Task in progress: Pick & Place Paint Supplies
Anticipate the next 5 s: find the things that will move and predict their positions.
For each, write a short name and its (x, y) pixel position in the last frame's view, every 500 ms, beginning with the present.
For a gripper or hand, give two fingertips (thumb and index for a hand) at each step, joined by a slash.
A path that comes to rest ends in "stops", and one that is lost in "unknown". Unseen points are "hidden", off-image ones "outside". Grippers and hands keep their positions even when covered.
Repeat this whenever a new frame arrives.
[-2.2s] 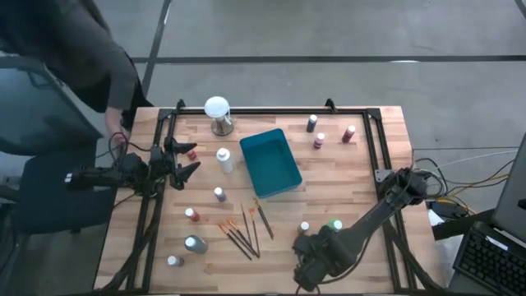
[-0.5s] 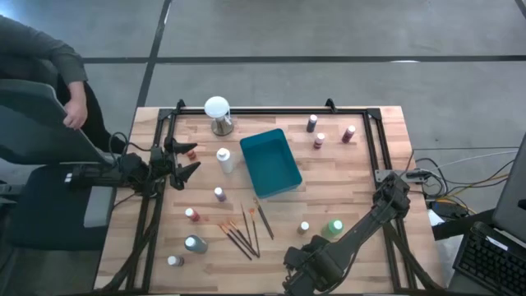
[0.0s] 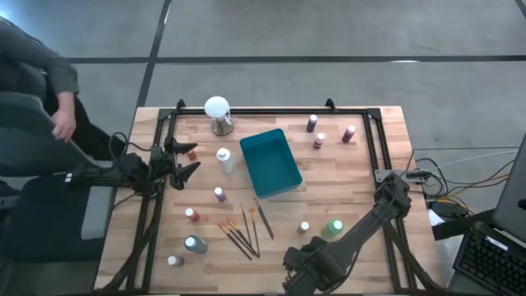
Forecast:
grey office chair: (46, 177) (39, 230) (37, 278) hidden hidden hidden hidden hidden hidden hidden hidden
hand on the right: (53, 132)/(58, 138) (30, 183)/(35, 192) (0, 265)/(2, 274) outside outside outside outside outside outside outside outside
robot's left gripper: (201, 147)/(205, 165) (204, 155)/(204, 174) (211, 160)/(209, 181) (221, 178)/(216, 199) (223, 188)/(217, 208) (229, 196)/(220, 215) (235, 200)/(225, 218) (236, 204)/(225, 220) (237, 208)/(225, 223) stops
robot's right gripper: (303, 277)/(306, 269) (305, 257)/(308, 250) (326, 189)/(328, 184) (352, 144)/(356, 140) (355, 141)/(361, 135) stops

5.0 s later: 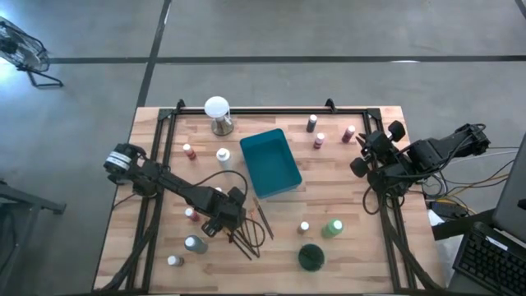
black paintbrush with orange bristles: (243, 238) (243, 238) (243, 238) (243, 239) (243, 239) (244, 240) (244, 242) (244, 242) (245, 241) (247, 233) (249, 215)
hand on the right: outside (95, 222)/(104, 229) (120, 95)/(125, 102) outside outside outside outside outside outside outside outside
robot's left gripper: (236, 210)/(227, 221) (234, 212)/(228, 220) (233, 214)/(228, 220) (232, 215)/(229, 218) (230, 218)/(229, 219) (232, 216)/(229, 220) (236, 214)/(232, 219) (236, 215)/(231, 220) (235, 216)/(233, 220) (234, 216)/(234, 217) (234, 204)/(234, 204)
robot's right gripper: (356, 137)/(358, 135) (355, 138)/(359, 134) (356, 137)/(359, 134) (356, 137)/(358, 135) (356, 138)/(359, 134) (355, 138)/(359, 134) (356, 137)/(358, 135) (355, 137)/(358, 135) (355, 138)/(358, 134) (355, 138)/(358, 135) (338, 152)/(339, 150)

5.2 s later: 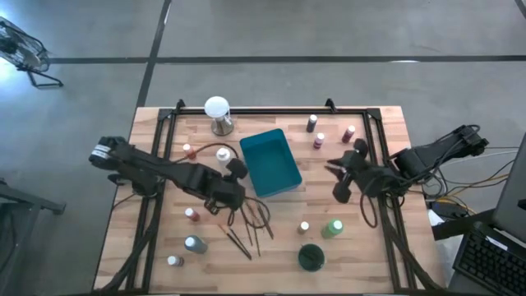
black paintbrush with orange bristles: (250, 208) (263, 204) (276, 200) (287, 197) (287, 196) (287, 196) (287, 197) (290, 197) (301, 200) (310, 223) (315, 256)
robot's left gripper: (238, 186)/(238, 186) (260, 165)/(260, 165) (277, 176)/(277, 176) (281, 180)/(281, 180) (282, 182)/(282, 182) (282, 181)/(282, 181) (282, 182)/(282, 182) (283, 184)/(282, 182) (263, 154)/(264, 158) (248, 157)/(251, 164) (243, 164)/(247, 172)
robot's right gripper: (325, 167)/(327, 163) (313, 179)/(315, 172) (307, 185)/(308, 177) (293, 193)/(293, 187) (289, 195)/(288, 186) (282, 199)/(282, 189) (282, 193)/(282, 192) (282, 193)/(282, 192) (298, 196)/(298, 195) (310, 222)/(310, 221) (315, 251)/(315, 250)

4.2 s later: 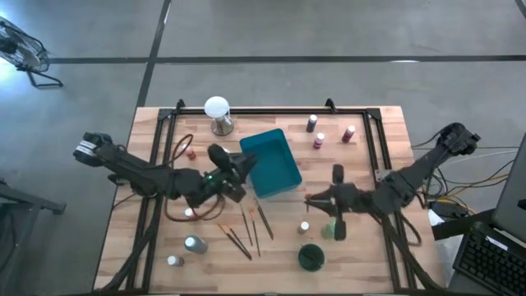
black paintbrush with orange bristles: (307, 203) (312, 236) (315, 255) (314, 254) (313, 253) (311, 252) (309, 254) stops
robot's left gripper: (255, 151)/(257, 157) (244, 160)/(248, 168) (245, 163)/(248, 170) (250, 170)/(252, 178) stops
robot's right gripper: (305, 201)/(305, 200) (309, 236)/(309, 235) (311, 254)/(312, 253) (311, 250)/(312, 249) (310, 251)/(310, 250) (308, 251)/(308, 251) (307, 254)/(307, 253) stops

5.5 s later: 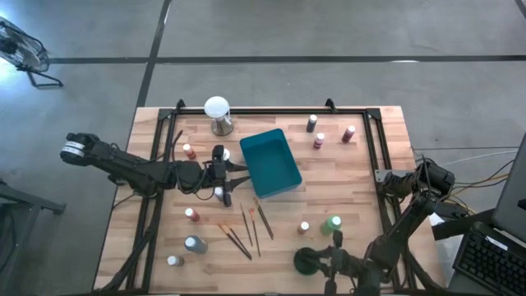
robot's right gripper: (305, 259)/(306, 254) (314, 256)/(315, 249) (337, 235)/(338, 230) (344, 213)/(348, 203) (343, 214)/(348, 200) (342, 214)/(347, 204) (339, 221)/(345, 210) (336, 220)/(344, 211) (348, 243)/(354, 233) (340, 244)/(350, 231) (331, 236)/(340, 225)

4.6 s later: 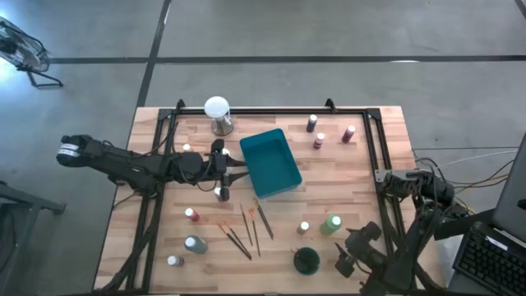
green paint bottle with white cap: (330, 224) (328, 223) (326, 221) (325, 221) (325, 221) (328, 217) (338, 207) (342, 198) (334, 199) (316, 193) (298, 187)
robot's left gripper: (249, 164)/(250, 171) (249, 163)/(250, 171) (249, 163)/(250, 171) (249, 163)/(250, 171) (249, 163)/(250, 171) (249, 163)/(250, 171) (252, 168)/(252, 176) (276, 167)/(274, 179) (286, 170)/(281, 186) stops
robot's right gripper: (336, 243)/(346, 230) (329, 235)/(338, 225) (320, 227)/(329, 217) (315, 222)/(325, 211) (314, 220)/(321, 213) (318, 215)/(324, 208) (328, 209)/(333, 202) (335, 205)/(339, 197) (331, 206)/(334, 198) (319, 200)/(321, 191) (304, 193)/(305, 184)

